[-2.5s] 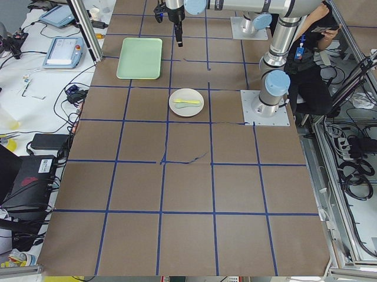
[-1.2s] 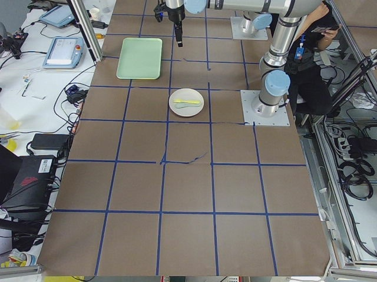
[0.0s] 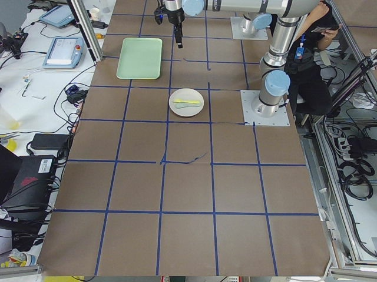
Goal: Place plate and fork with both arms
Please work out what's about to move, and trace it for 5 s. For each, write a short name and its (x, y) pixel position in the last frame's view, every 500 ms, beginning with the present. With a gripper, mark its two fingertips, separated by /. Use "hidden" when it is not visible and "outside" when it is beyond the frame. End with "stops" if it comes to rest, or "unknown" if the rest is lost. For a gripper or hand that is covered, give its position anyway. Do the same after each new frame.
robot's left gripper: (181, 48)/(181, 37) (180, 53)/(180, 42) (175, 92)/(175, 79) (185, 115)/(184, 101) (187, 119)/(186, 107) (186, 119)/(186, 113) (185, 116)/(185, 115) (172, 109)/(172, 109) (151, 83)/(150, 82) (137, 69)/(137, 68) (140, 65)/(140, 65)

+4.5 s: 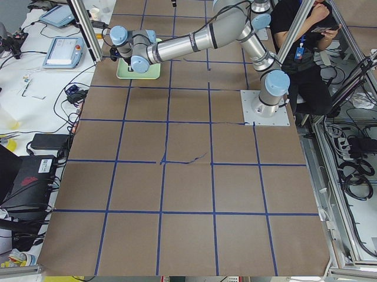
robot's left gripper: (136, 68)/(136, 68) (140, 65)/(140, 65) (137, 64)/(138, 61) (132, 65)/(136, 54) (140, 66)/(143, 53) (141, 72)/(144, 59) (141, 72)/(144, 59) stops
robot's right gripper: (175, 6)/outside (175, 6)/outside (173, 6)/outside (162, 13)/(162, 5) (149, 29)/(150, 22) (142, 43)/(143, 38) (141, 50)/(142, 45) (142, 53)/(143, 48) (143, 54)/(144, 50) (143, 55)/(144, 51) (143, 52)/(143, 51)

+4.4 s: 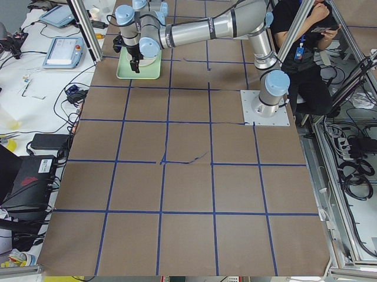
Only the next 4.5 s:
robot's left gripper: (138, 73)/(141, 60) (138, 72)/(141, 59) (138, 72)/(141, 59) (138, 71)/(141, 59) (138, 71)/(142, 58) (140, 67)/(143, 54) (149, 61)/(150, 48) (159, 55)/(160, 44) (166, 53)/(166, 41) (169, 51)/(169, 39)
robot's right gripper: (143, 55)/(144, 51) (143, 53)/(143, 52) (140, 42)/(140, 41) (142, 38)/(142, 37) (143, 40)/(144, 36) (145, 33)/(147, 23) (159, 17)/(161, 8) (169, 2)/outside outside outside

